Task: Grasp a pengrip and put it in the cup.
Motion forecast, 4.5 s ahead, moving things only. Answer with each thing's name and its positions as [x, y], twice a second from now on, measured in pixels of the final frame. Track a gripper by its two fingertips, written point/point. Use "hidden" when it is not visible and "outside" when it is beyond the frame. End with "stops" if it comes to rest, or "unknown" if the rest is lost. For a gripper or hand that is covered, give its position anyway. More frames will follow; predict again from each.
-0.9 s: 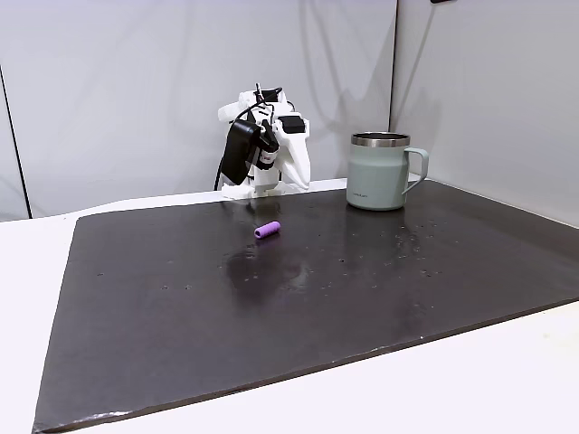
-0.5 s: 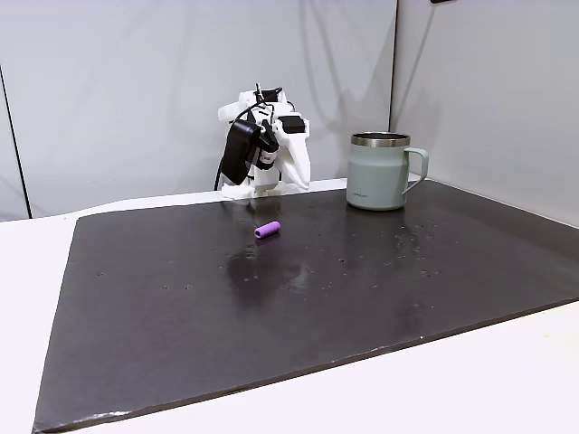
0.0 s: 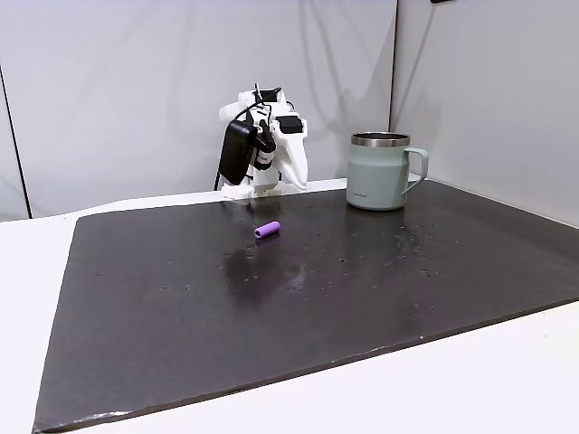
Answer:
purple pen grip: [267, 230] [267, 230] [264, 228] [260, 227] [257, 226] [287, 186] [344, 139] [375, 123] [383, 122] [387, 122]
white robot gripper: [304, 189]/[300, 189] [292, 180]/[287, 181] [284, 197]/[275, 196] [275, 215]/[264, 211] [267, 228]/[253, 222] [294, 188]/[282, 183] [350, 139]/[338, 138] [381, 123]/[369, 123] [390, 122]/[378, 122] [394, 122]/[381, 123]

